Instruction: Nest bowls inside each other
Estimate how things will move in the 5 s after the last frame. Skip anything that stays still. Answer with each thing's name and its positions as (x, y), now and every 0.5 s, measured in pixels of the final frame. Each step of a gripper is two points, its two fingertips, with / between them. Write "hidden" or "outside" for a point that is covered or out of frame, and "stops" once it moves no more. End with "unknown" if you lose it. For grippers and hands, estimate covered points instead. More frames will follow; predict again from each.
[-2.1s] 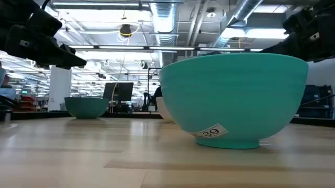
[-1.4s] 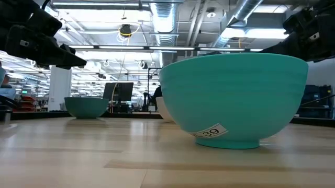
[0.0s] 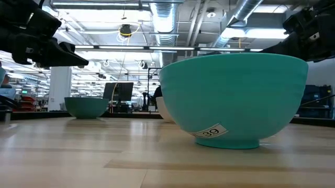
robot's left gripper: (87, 65)/(84, 65) (93, 54)/(91, 52) (94, 27)/(93, 22) (98, 4)/outside outside outside outside outside outside outside outside
robot's right gripper: (255, 55)/(253, 57) (255, 52)/(253, 54) (258, 15)/(255, 20) outside outside outside (271, 5)/(270, 7) (282, 31)/(282, 32) (263, 70)/(264, 70) (261, 76)/(263, 76) (260, 100)/(261, 101)

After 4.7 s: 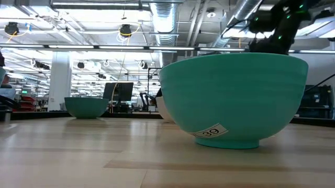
robot's right gripper: (262, 86)/(263, 86) (254, 98)/(254, 99) (254, 99)/(254, 99) (256, 99)/(257, 99) (257, 97)/(257, 98) (253, 98)/(253, 98) (253, 101)/(253, 102) (248, 107)/(248, 107) (244, 95)/(244, 95) (210, 61)/(210, 61) (186, 70)/(186, 70)

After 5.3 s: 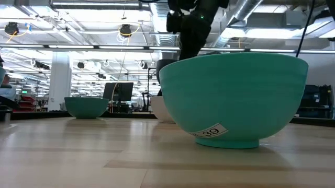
dark gray bowl: (179, 75) (178, 87) (176, 100) stops
robot's left gripper: outside outside outside outside outside outside outside outside outside outside (90, 10)/(92, 8)
robot's right gripper: (178, 69)/(178, 69) (179, 82)/(179, 82) (180, 96)/(179, 97) (176, 81)/(176, 82) (158, 34)/(159, 37) (142, 21)/(142, 23) (124, 50)/(125, 52) (117, 37)/(119, 40) (112, 47)/(114, 50) (131, 10)/(131, 14) outside

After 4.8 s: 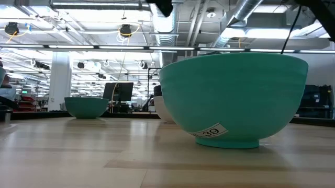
teal bowl: (87, 108) (87, 108) (87, 108) (87, 108) (87, 108) (87, 108) (86, 108) (92, 98) (108, 83) (125, 69) (148, 58)
robot's left gripper: outside (91, 31)/(94, 29) (83, 64)/(86, 63) (86, 85)/(89, 84) (93, 91)/(94, 89) (94, 101)/(95, 100) (94, 102)/(95, 102) (100, 86)/(100, 86) (101, 68)/(101, 68) (124, 41)/(124, 41) (159, 44)/(159, 44)
robot's right gripper: outside outside outside outside outside outside outside (144, 2)/(145, 5) outside outside outside

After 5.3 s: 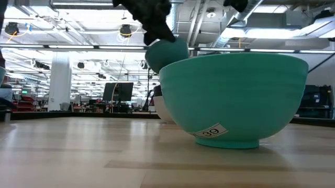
teal bowl: (167, 56) (170, 66) (173, 75) (178, 86) (181, 92) hidden hidden hidden hidden hidden hidden
robot's left gripper: (173, 41)/(173, 41) (181, 45)/(181, 45) (183, 68)/(183, 68) (187, 72)/(187, 72) (196, 79)/(197, 77) (201, 66)/(204, 62) (201, 11)/(203, 5) outside outside outside outside
robot's right gripper: (225, 5)/(224, 7) (233, 19)/(232, 21) (230, 18)/(230, 20) (230, 18)/(229, 20) (230, 17)/(229, 20) (230, 17)/(229, 20) (242, 14)/(240, 17) (235, 17)/(234, 21) (242, 13)/(241, 18) (243, 3)/(241, 8) outside

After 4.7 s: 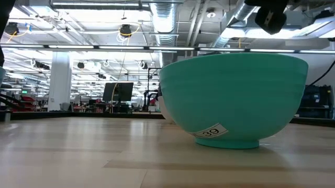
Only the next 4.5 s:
teal bowl with 39 sticker: (233, 99) (233, 99) (233, 99) (233, 99) (233, 99) (233, 99) (233, 99) (233, 99) (228, 96) (217, 65)
robot's right gripper: outside/(246, 3) outside outside (248, 31)/(247, 36) (220, 64)/(221, 67) (223, 81)/(223, 84) (217, 78)/(217, 80) (217, 81)/(218, 83) (212, 96)/(212, 98) (212, 77)/(212, 77)

